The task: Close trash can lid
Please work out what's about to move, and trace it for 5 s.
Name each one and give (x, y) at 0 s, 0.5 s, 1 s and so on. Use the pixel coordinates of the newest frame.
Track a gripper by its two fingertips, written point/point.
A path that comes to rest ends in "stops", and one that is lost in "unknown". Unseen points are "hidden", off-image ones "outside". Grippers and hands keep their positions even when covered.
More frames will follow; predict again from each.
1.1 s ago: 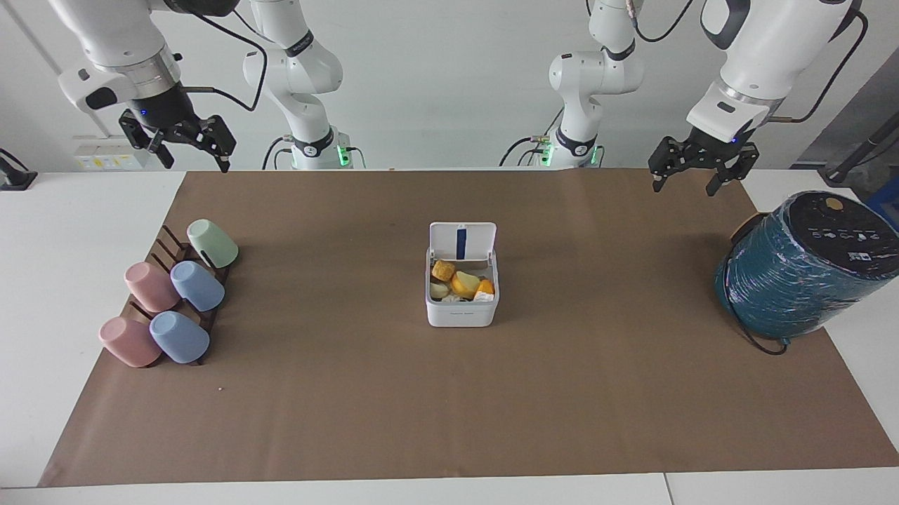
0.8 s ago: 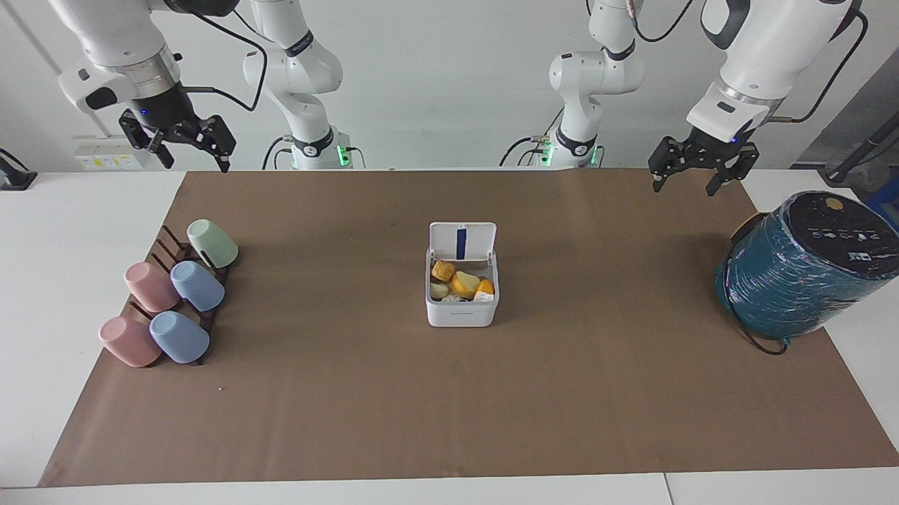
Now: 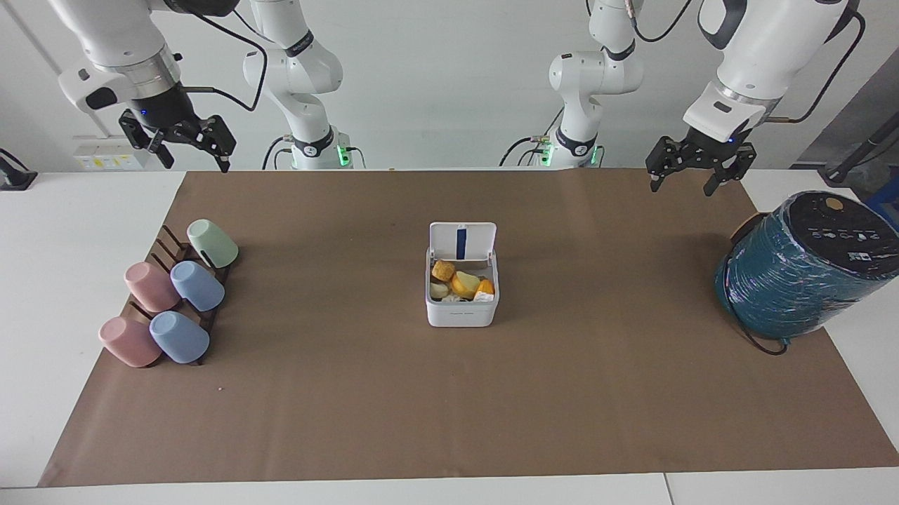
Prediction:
white trash can lid: (462, 241) (462, 241) (462, 241) (462, 241) (462, 241) (462, 243) (462, 247) (462, 258) (462, 271) stops
robot's left gripper: (656, 188)/(706, 192) (653, 188)/(703, 192) (593, 192)/(642, 199) (536, 190)/(561, 195) (488, 197)/(493, 198) (465, 221)/(467, 221) (465, 235)/(465, 235) (466, 255)/(467, 255) (465, 281)/(466, 281) stops

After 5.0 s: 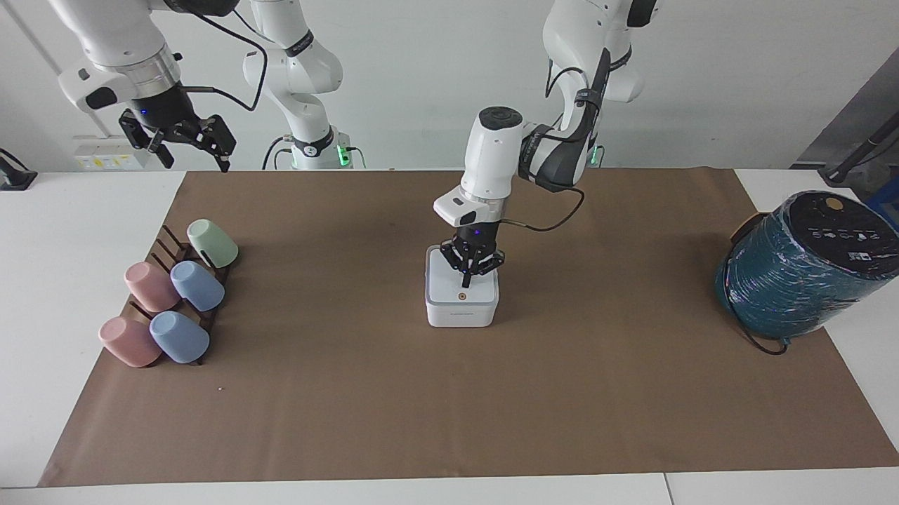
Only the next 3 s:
robot's left gripper: (465, 286)/(465, 286) (473, 273)/(477, 274) (514, 250)/(556, 253) (594, 229)/(642, 229) (647, 217)/(696, 219) (678, 192)/(730, 194) (666, 174)/(716, 178)

